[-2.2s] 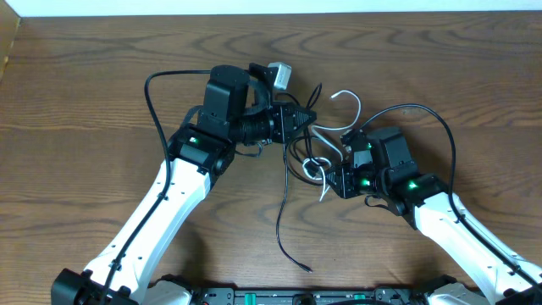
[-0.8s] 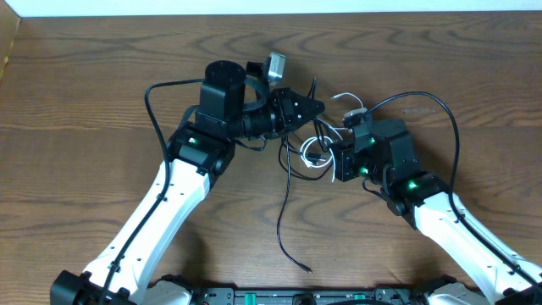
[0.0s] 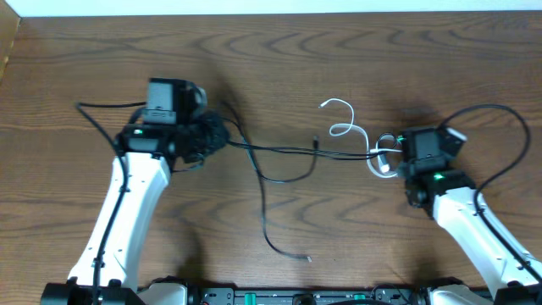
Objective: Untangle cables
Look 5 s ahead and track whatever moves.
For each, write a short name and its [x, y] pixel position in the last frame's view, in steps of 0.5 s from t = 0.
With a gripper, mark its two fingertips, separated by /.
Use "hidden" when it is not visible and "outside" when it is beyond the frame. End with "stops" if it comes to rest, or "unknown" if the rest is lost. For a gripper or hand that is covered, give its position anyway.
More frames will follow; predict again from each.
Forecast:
white cable: [366, 141] [291, 131] [264, 126] [270, 125] [270, 125] [270, 125] [270, 125] [278, 127] [292, 128] [304, 134] [314, 145]
black cable: [283, 161] [254, 162] [245, 162] [249, 163] [247, 163] [247, 163] [247, 163] [249, 162] [253, 161] stops
robot's left gripper: [225, 134]/[226, 133] [187, 130]/[188, 130] [249, 129]/[250, 129] [221, 123]/[254, 119] [221, 86]/[258, 88] [238, 78]/[276, 89] [265, 103]/[293, 121] [279, 112]/[280, 112] [300, 89]/[301, 89] [314, 112]/[315, 113] [331, 131]/[331, 131]
robot's right gripper: [429, 163]/[429, 163] [474, 162]/[474, 162] [363, 137]/[380, 140] [358, 140]/[376, 141] [359, 140]/[377, 141] [359, 142]/[377, 143] [359, 143]/[377, 144] [359, 144]/[378, 146] [349, 141]/[368, 139] [327, 136]/[340, 122] [322, 125]/[336, 106]

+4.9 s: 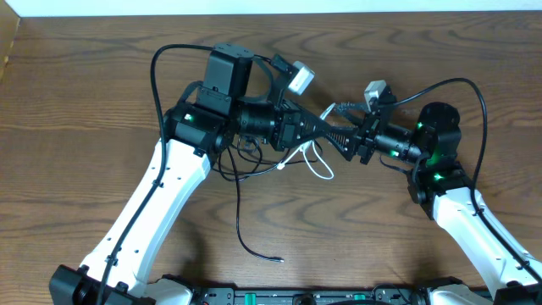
white cable: [313, 144] [316, 147] [316, 148] [319, 148] [309, 153] [295, 158] [298, 153] stops
robot's left gripper: [330, 129]/[330, 129] [332, 134]/[333, 135] [320, 131]/[324, 134] [311, 130]/[314, 132] [308, 128]/[315, 131] [309, 122]/[311, 122] [267, 134]/[286, 139] [278, 141]/[299, 142] [291, 146]/[310, 127] [290, 147]/[305, 124] [289, 151]/[302, 130]
robot's right gripper: [322, 128]/[335, 109] [324, 115]/[339, 93] [329, 114]/[329, 114] [330, 119]/[330, 119] [330, 119]/[330, 119] [330, 122]/[330, 122] [327, 130]/[333, 124] [341, 136]/[349, 134] [347, 135]/[357, 134] stops

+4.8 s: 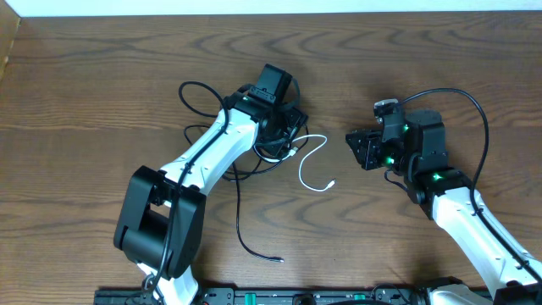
white cable: [296, 152] [297, 154] [304, 142] [309, 143] [315, 150] [311, 152] [307, 153] [304, 152] [300, 151] [274, 161] [296, 142]
robot's left gripper: [289, 148]/[304, 125] [298, 139]/[299, 138] [306, 110]/[307, 109] [312, 95]/[314, 96] [327, 108]/[328, 109] [319, 120]/[336, 130] [285, 124]/[312, 129] [290, 140]/[299, 141] [268, 143]/[269, 143] [249, 120]/[250, 120] [272, 114]/[273, 114]
robot's right gripper: [347, 136]/[357, 135] [347, 136]/[357, 135] [346, 134]/[357, 132] [327, 113]/[338, 101] [316, 115]/[323, 104] [324, 104]/[324, 104] [322, 108]/[322, 108] [321, 108]/[321, 108] [320, 111]/[320, 111] [323, 118]/[323, 118] [307, 136]/[312, 124]

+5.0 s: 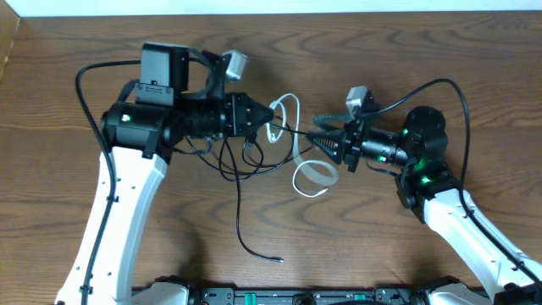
white cable: [296, 142] [309, 153] [317, 148] [313, 144] [312, 141] [310, 140] [295, 140] [303, 145] [300, 143] [289, 136] [291, 134]
robot's left gripper: [272, 114]/[273, 114] [305, 125]/[306, 125] [317, 117]/[318, 117] [314, 123]/[314, 124] [320, 126]/[320, 126] [274, 123]/[275, 123] [268, 120]/[269, 120] [290, 129]/[291, 129] [273, 129]/[274, 130] [239, 116]/[240, 116] [249, 113]/[250, 114]
robot's right gripper: [307, 136]/[312, 124] [300, 141]/[304, 125] [302, 129]/[312, 109] [304, 118]/[316, 97] [306, 119]/[318, 106] [314, 118]/[322, 113] [309, 133]/[322, 125] [310, 134]/[321, 128] [353, 150]/[361, 151] [348, 145]/[364, 145] [301, 166]/[321, 138]

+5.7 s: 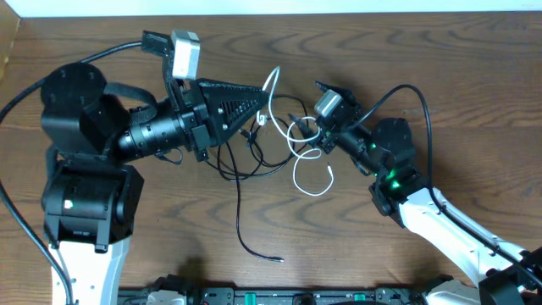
white cable: [294, 131] [298, 131] [290, 150] [273, 160] [246, 169] [264, 157] [277, 150] [284, 147] [288, 149] [294, 171] [346, 152]
robot's left gripper: [265, 94]/[266, 95] [264, 94]/[265, 95] [216, 105]/[218, 104] [197, 113]/[199, 113] [169, 112]/[170, 111] [239, 116]/[240, 116] [248, 104]/[249, 104] [248, 109]/[249, 110] [248, 109]/[249, 110] [222, 103]/[245, 108] [218, 107]/[243, 112]
robot's right gripper: [291, 113]/[314, 86] [301, 106]/[301, 106] [307, 144]/[307, 144] [295, 147]/[295, 147] [287, 161]/[293, 151] [290, 168]/[299, 156] [286, 156]/[297, 141] [287, 133]/[308, 116] [296, 114]/[296, 113] [302, 148]/[302, 148] [348, 122]/[348, 122]

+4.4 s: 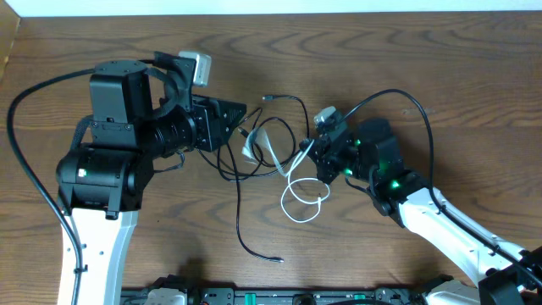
white cable: [290, 169] [333, 162] [426, 103] [504, 111] [517, 118] [516, 120] [519, 122] [519, 116] [516, 117] stops
robot's left gripper: [226, 103]/[245, 108] [218, 106]/[243, 111] [202, 118]/[228, 116] [199, 127]/[225, 123] stops
robot's right gripper: [301, 146]/[301, 146] [335, 133]/[335, 133] [486, 49]/[486, 49] outside outside outside outside outside [525, 103]/[528, 105] [540, 112]/outside [537, 126]/[540, 129]

